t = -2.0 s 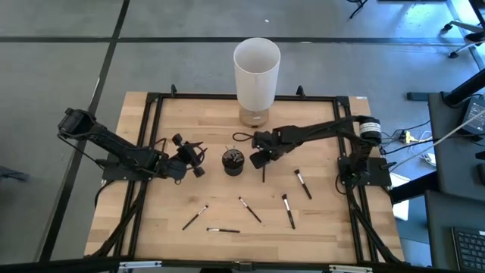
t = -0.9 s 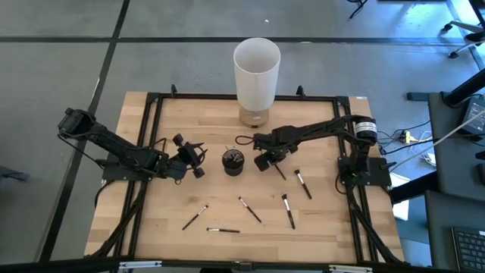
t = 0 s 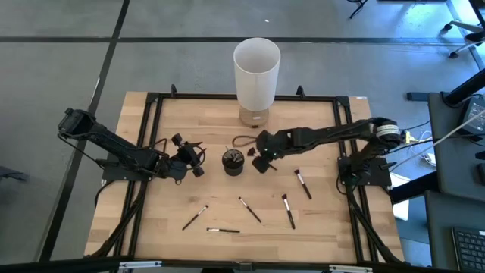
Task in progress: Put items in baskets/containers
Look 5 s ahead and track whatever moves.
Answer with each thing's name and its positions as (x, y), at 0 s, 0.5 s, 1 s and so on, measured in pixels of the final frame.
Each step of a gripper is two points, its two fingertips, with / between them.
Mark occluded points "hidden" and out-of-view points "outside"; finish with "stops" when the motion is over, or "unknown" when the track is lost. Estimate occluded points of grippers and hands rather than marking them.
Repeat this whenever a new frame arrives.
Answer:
large black powder brush: (262, 159) (262, 160) (266, 160) (269, 159) (241, 144) (226, 149) (228, 155) stops
robot's right gripper: (261, 153)/(261, 153) (257, 159)/(259, 156) (267, 164)/(267, 163) (268, 157)/(268, 157) (242, 143)/(243, 141) (220, 154)/(221, 152) (223, 155)/(226, 150) (237, 153)/(241, 147) (298, 171)/(303, 167) (297, 184)/(303, 178) (300, 187)/(306, 182)

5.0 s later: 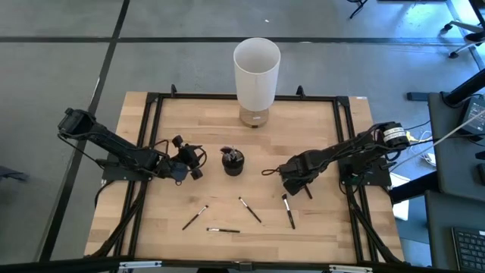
makeup brush with wide bristles: (303, 184) (288, 177) (249, 159) (236, 161) (231, 160) stops
angled black makeup brush: (289, 212) (289, 212) (289, 212) (289, 212) (289, 212) (289, 212) (289, 212) (290, 211) (292, 210) (294, 209) (267, 190)
robot's right gripper: (300, 187)/(306, 182) (286, 180)/(288, 179) (246, 158)/(247, 156) (233, 155)/(234, 153) (232, 156)/(236, 149) (245, 170)/(248, 164) (263, 195)/(268, 190) (284, 208)/(289, 204) (288, 211)/(293, 207) (289, 203)/(291, 202) (265, 188)/(266, 186)

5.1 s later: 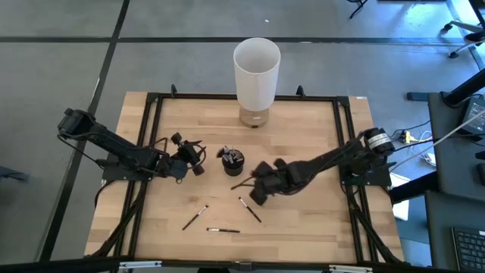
angled black makeup brush: (260, 185) (232, 158) (233, 154) (233, 156) stops
robot's left gripper: (202, 141)/(206, 147) (205, 146)/(207, 151) (204, 145)/(207, 151) (204, 145)/(207, 151) (204, 145)/(207, 151) (204, 145)/(207, 151) (211, 153)/(213, 159) (195, 187)/(198, 190) (199, 208)/(201, 211) (198, 212)/(201, 217) (201, 212)/(202, 213)
robot's right gripper: (258, 182)/(259, 180) (231, 156)/(233, 154) (235, 148)/(236, 146) (233, 151)/(235, 148) (233, 151)/(237, 144) (243, 142)/(247, 135) (262, 121)/(268, 114) (268, 126)/(273, 120) (273, 145)/(278, 139) (272, 159)/(276, 152) (277, 161)/(281, 154)

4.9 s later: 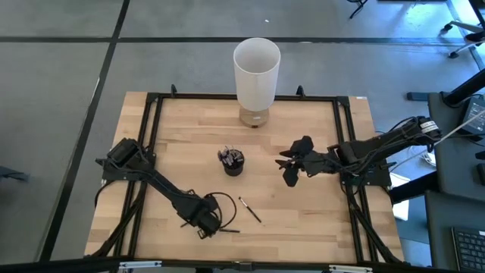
thin black makeup brush: (195, 218) (216, 181) (236, 155) (234, 157) stops
thin black makeup brush: (224, 231) (224, 231) (224, 231) (224, 231) (224, 231) (224, 231) (224, 231) (223, 231) (225, 220) (230, 193) (230, 160)
robot's left gripper: (200, 213)/(200, 214) (229, 174)/(230, 175) (240, 149)/(241, 150) (241, 151)/(243, 152) (241, 152)/(246, 155) (241, 194)/(242, 200) (226, 227)/(225, 233) (221, 229)/(221, 234) (216, 224)/(216, 225) (230, 191)/(229, 192) (235, 154)/(233, 154)
robot's right gripper: (276, 161)/(280, 154) (282, 154)/(287, 147) (281, 152)/(286, 145) (283, 153)/(287, 146) (283, 153)/(288, 146) (284, 153)/(288, 146) (283, 156)/(287, 148) stops

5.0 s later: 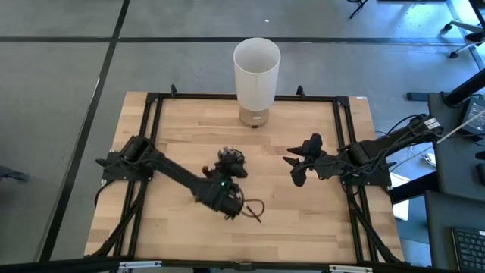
robot's left gripper: (235, 154)/(233, 154) (232, 153)/(231, 153) (229, 153)/(228, 153) (229, 153)/(227, 154) (233, 153)/(228, 154) (248, 199)/(246, 204) (254, 211)/(250, 218) (250, 209)/(247, 214) (247, 208)/(246, 210) (254, 200)/(252, 203) (251, 195)/(248, 200)

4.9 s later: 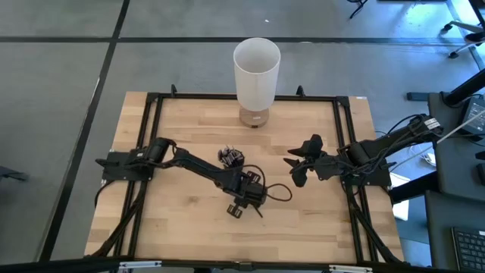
thin black makeup brush: (252, 205) (253, 204) (254, 202) hidden hidden hidden (231, 137) hidden hidden hidden hidden
robot's left gripper: (251, 196)/(248, 200) (249, 200)/(248, 200) (249, 190)/(248, 191) (245, 172)/(244, 172) (236, 156)/(236, 156) (227, 158)/(226, 159) (230, 133)/(230, 133) (222, 147)/(222, 147) (221, 134)/(221, 135) (234, 143)/(233, 148) (234, 145)/(233, 153)

